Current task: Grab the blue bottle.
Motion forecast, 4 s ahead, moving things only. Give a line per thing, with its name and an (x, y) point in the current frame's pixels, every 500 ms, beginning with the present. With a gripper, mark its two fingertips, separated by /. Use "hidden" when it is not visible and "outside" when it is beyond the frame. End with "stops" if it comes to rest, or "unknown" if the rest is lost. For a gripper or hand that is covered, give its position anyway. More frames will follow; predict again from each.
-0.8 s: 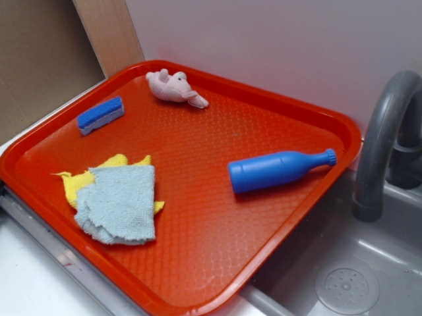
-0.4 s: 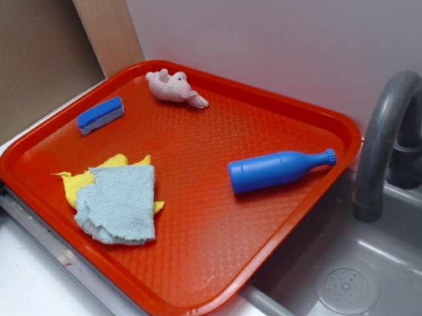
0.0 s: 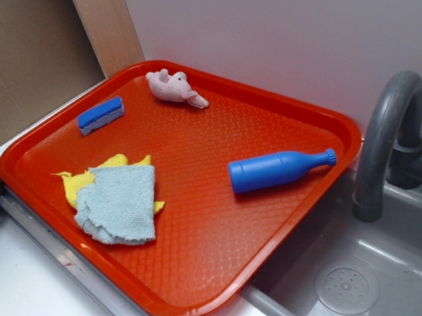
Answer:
blue plastic bottle: (277, 170) (277, 170) (277, 170) (277, 170) (275, 171) (271, 173) (202, 118) (117, 48) (66, 7)
robot's right gripper: outside (67, 37)/(76, 67) (153, 77)/(168, 107) (219, 125)/(239, 160) (258, 158)/(276, 196) (268, 173)/(283, 205) (227, 144)/(247, 171) (123, 52)/(151, 64) outside

